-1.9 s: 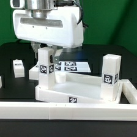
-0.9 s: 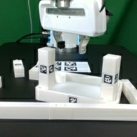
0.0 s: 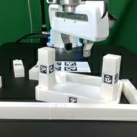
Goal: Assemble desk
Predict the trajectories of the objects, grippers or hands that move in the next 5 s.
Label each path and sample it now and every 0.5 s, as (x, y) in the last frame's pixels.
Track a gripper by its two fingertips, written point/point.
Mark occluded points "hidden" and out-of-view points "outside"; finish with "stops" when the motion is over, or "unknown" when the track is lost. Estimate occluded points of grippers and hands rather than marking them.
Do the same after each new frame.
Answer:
white desk top with attached legs: (79, 84) (79, 84) (79, 84) (79, 84) (79, 84) (80, 84) (83, 85) (87, 85) (86, 85) (84, 83) (85, 82)
gripper: (69, 50)/(84, 55) (76, 51)/(83, 57) (83, 53)/(84, 60) (84, 58)/(83, 66) (82, 70)/(81, 80) (80, 74)/(80, 84) (79, 78)/(78, 80) (78, 78)/(78, 80) (69, 77)/(70, 78) (64, 77)/(65, 78) (57, 77)/(59, 78)

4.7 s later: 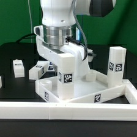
white desk top with attached legs: (82, 83) (86, 82) (90, 81) (92, 80) (88, 78) (82, 77) (80, 76) (80, 77) (76, 77) (75, 78) (76, 79)
gripper: (60, 78)/(62, 79) (57, 77)/(59, 78) (59, 79)/(61, 79) (62, 81)/(65, 81) (64, 82)/(66, 82) (66, 82)/(67, 82) (66, 83)/(67, 82) (76, 87)/(77, 86) (74, 87)/(74, 86) (83, 90)/(82, 88) (84, 90)/(83, 89)

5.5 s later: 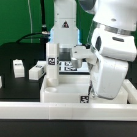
white desk top with attached legs: (83, 83) (90, 85) (89, 86) stops
gripper: (93, 96)/(92, 95) (100, 99)/(100, 98) (98, 94)/(95, 85) (77, 76)/(77, 66) (76, 77)/(77, 67) (61, 73)/(76, 67) (52, 70)/(74, 68) (24, 65)/(53, 67) (9, 63)/(38, 65) outside/(25, 67) outside/(23, 68)

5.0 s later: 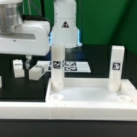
gripper: outside/(23, 68) outside/(24, 70) (4, 67)/(25, 68) (9, 66)/(30, 66) (15, 66)/(35, 66) (16, 69)/(36, 68) (17, 71)/(36, 70) (20, 72)/(38, 72) (20, 72)/(38, 73) (21, 74)/(39, 75) (21, 74)/(39, 76)

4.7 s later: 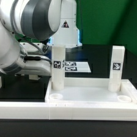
white desk leg: (39, 70) (39, 70) (37, 70) (36, 70) (31, 65) (26, 59) (24, 57) (23, 55) (21, 58) (18, 61) (42, 58)
gripper: (21, 74)/(39, 75) (21, 74)/(39, 76) (21, 74)/(39, 76) (26, 74)/(34, 75) (19, 71)/(27, 71) (17, 63)/(26, 63) (13, 59)/(23, 58) (12, 56)/(23, 56) (14, 48)/(26, 48) (11, 47)/(23, 49) (35, 41)/(48, 42)

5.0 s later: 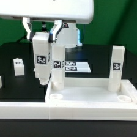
white desk leg: (42, 58) (50, 57) (84, 60) (100, 61) (117, 62) (127, 64) (128, 66) (126, 68) (127, 71) (128, 73) (128, 76)
gripper: (35, 41)/(48, 42) (45, 40)/(59, 41) (78, 43)/(92, 43) (99, 43)/(113, 43) (111, 45)/(125, 45) (126, 45)/outside (123, 47)/(136, 47) (123, 49)/(136, 49) (124, 51)/outside (126, 52)/outside (126, 57)/outside

